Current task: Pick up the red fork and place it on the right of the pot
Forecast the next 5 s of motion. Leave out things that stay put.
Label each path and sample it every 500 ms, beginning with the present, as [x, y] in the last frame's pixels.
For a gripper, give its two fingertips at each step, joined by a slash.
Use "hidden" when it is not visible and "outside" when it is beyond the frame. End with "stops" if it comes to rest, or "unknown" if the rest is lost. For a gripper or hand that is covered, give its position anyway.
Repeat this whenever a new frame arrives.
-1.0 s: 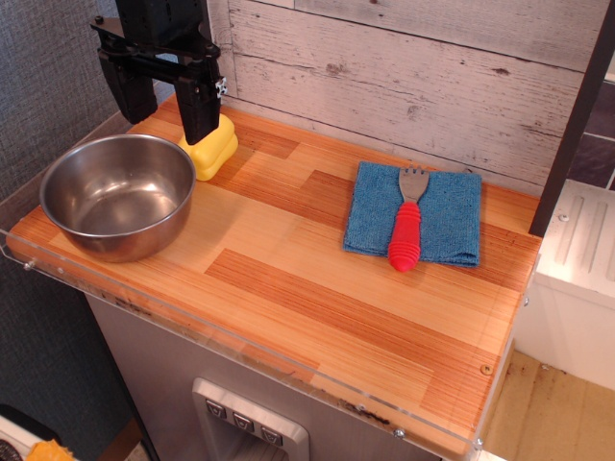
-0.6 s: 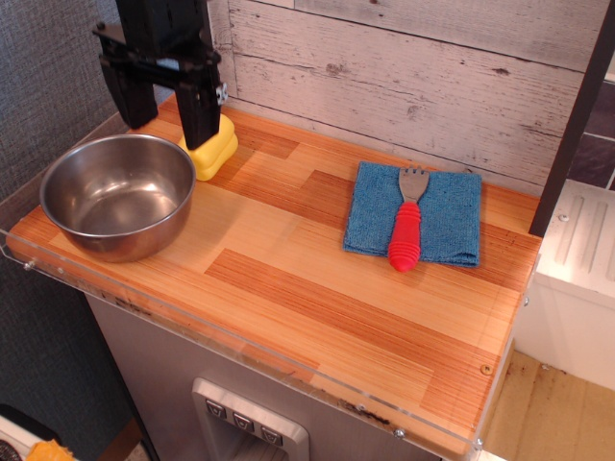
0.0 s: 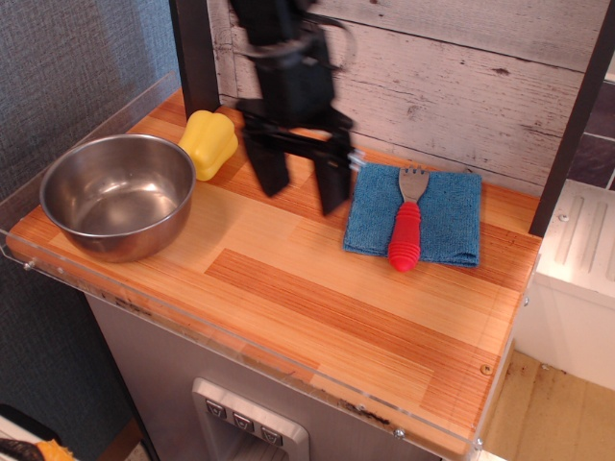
red-handled fork: [407, 220] [407, 220] [407, 220] [410, 219] [413, 218] [410, 215] [397, 213] hidden [258, 183] [253, 225] [260, 233]
black robot gripper: [275, 191]/[332, 209] [315, 239]/[368, 272] [343, 266]/[392, 307] [366, 269]/[416, 309] [378, 271]/[425, 301] [378, 266]/[414, 283] [361, 264]/[393, 281] [312, 184]/[345, 199] [201, 221]/[226, 238] [193, 253]/[218, 273] [189, 219]/[231, 252]

